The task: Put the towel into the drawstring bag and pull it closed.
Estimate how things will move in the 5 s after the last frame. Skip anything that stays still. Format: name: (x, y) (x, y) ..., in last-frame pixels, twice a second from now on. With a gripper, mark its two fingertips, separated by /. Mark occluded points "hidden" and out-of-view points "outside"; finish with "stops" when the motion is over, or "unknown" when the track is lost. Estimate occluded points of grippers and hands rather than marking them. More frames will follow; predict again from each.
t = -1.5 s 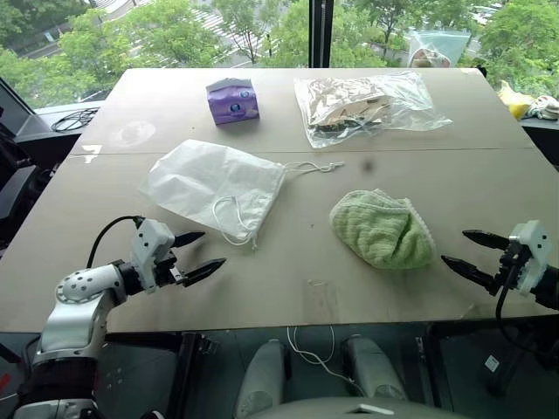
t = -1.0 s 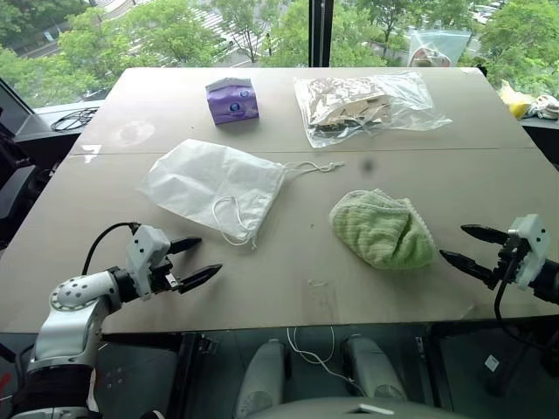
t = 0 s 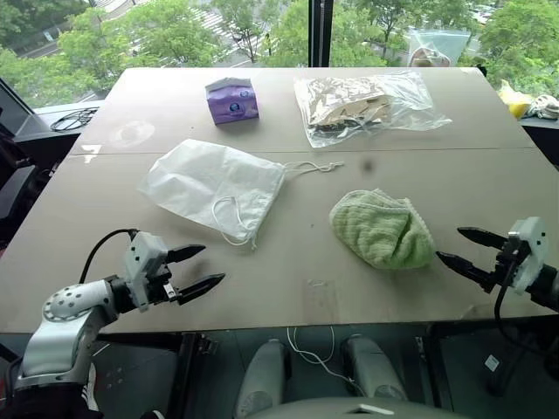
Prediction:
white drawstring bag: (216, 187) (216, 187) (216, 187) (216, 187) (214, 182) (210, 180) (223, 164) (226, 166) (225, 175) (221, 175) (216, 174)
green towel: (383, 230) (383, 230) (383, 230) (383, 230) (383, 230) (383, 230) (383, 230) (383, 228) (373, 230) (369, 231) (367, 231)
left gripper: (206, 247)/(225, 274) (217, 229)/(245, 253) (228, 211)/(265, 231) (236, 198)/(272, 217) (244, 215)/(250, 217) (242, 210)/(245, 212) (236, 168)/(239, 169) (232, 148)/(235, 150) (237, 153)/(239, 155) (237, 172)/(246, 177) (234, 194)/(253, 202)
right gripper: (457, 230)/(436, 252) (445, 220)/(427, 249) (434, 211)/(418, 246) (426, 204)/(412, 243) (427, 201)/(411, 237) (428, 200)/(411, 237) (415, 198)/(394, 228) (397, 220)/(388, 228) (378, 223)/(376, 225) (376, 226)/(374, 229) (377, 229)/(374, 231)

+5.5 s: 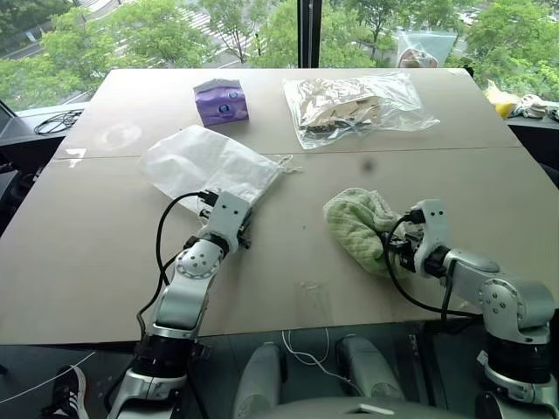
white drawstring bag: (212, 173) (206, 156) (211, 147) (219, 170) (222, 180) (225, 181) (228, 182) (227, 181) (234, 174) (259, 156) (274, 142)
green towel: (367, 231) (361, 233) (352, 235) (350, 234) (349, 234) (349, 234) (349, 234) (349, 234) (349, 234) (346, 232) (333, 226)
left gripper: (237, 207)/(252, 212) (234, 185)/(239, 188) (236, 163)/(238, 165) (250, 192)/(253, 194) (257, 203)/(260, 206) (263, 214)/(267, 217) (265, 219)/(271, 223) (260, 217)/(264, 219) (256, 190)/(258, 192) (245, 138)/(248, 140) (248, 125)/(251, 127)
right gripper: (377, 230)/(375, 232) (373, 232)/(370, 234) (364, 233)/(361, 235) (362, 232)/(360, 235) (362, 232)/(359, 235) (362, 233)/(360, 236) (363, 233)/(361, 236) (363, 233)/(361, 236) (363, 233)/(360, 235) (360, 232)/(357, 234) (347, 224)/(344, 227)

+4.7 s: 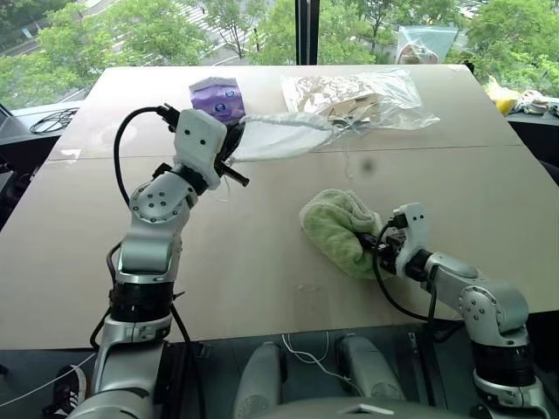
white drawstring bag: (267, 140) (278, 143) (289, 146) (294, 148) (287, 144) (267, 144) (266, 144) (271, 136) (273, 155) (274, 158) (268, 159)
green towel: (344, 233) (326, 221) (307, 209) (298, 196) (305, 179) (311, 176) (316, 181) (324, 163) (308, 183) (306, 186) (304, 180)
left gripper: (242, 121)/(245, 124) (251, 127)/(255, 129) (261, 132)/(264, 135) (271, 141)/(274, 144) (283, 156)/(286, 159) (299, 169)/(302, 172) (314, 183)/(316, 186) (310, 183)/(313, 186) (291, 167)/(294, 169) stops
right gripper: (358, 232)/(355, 235) (339, 219)/(337, 222) (320, 206)/(318, 209) (310, 190)/(307, 193) (313, 165)/(311, 169) (317, 161)/(315, 164) (324, 173)/(322, 177) (337, 158)/(334, 162) (325, 173)/(321, 176) (312, 202)/(309, 205) (304, 198)/(301, 200)

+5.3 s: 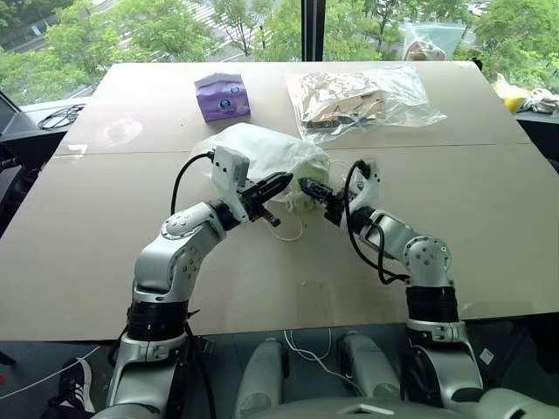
white drawstring bag: (262, 160) (259, 161) (265, 174) (276, 178) (289, 174) (290, 168) (289, 169) (288, 172) (286, 175) (283, 180) (284, 180)
green towel: (300, 175) (299, 175) (300, 176) (293, 179) (302, 177) (304, 173) (303, 175) (301, 177) (297, 181) (286, 184) (286, 184)
left gripper: (291, 173)/(293, 175) (293, 175)/(296, 178) (307, 166)/(310, 168) (318, 175)/(321, 177) (320, 175)/(321, 177) (298, 155)/(300, 158) (297, 155)/(299, 158) (291, 159)/(294, 162) (269, 173)/(279, 178) (242, 229)/(251, 239) (261, 233)/(271, 246)
right gripper: (301, 179)/(299, 182) (302, 182)/(300, 184) (302, 191)/(300, 194) (299, 180)/(296, 183) (320, 168)/(317, 172) (312, 195)/(300, 199) (373, 194)/(355, 207) (371, 186)/(362, 193) (370, 182)/(366, 186) stops

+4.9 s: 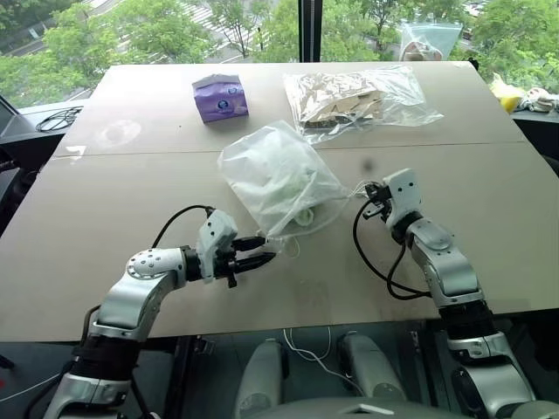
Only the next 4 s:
white drawstring bag: (283, 180) (286, 178) (303, 142) (303, 136) (298, 143) (293, 151) (288, 158) stops
green towel: (286, 184) (286, 183) (303, 145) (304, 138) (299, 144) (293, 153) (288, 161) stops
left gripper: (266, 239)/(276, 254) (245, 211)/(250, 215) (172, 145)/(176, 146) (135, 157)/(139, 157) (145, 155)/(150, 157) (186, 155)/(193, 157) (225, 164)/(239, 173) (194, 164)/(216, 183) (189, 162)/(211, 179)
right gripper: (369, 182)/(365, 186) (379, 177)/(375, 179) (422, 140)/(418, 142) (439, 133)/(436, 135) (427, 141)/(420, 145) (404, 153)/(390, 160) (392, 172)/(373, 189) (435, 155)/(410, 179) (432, 155)/(408, 178)

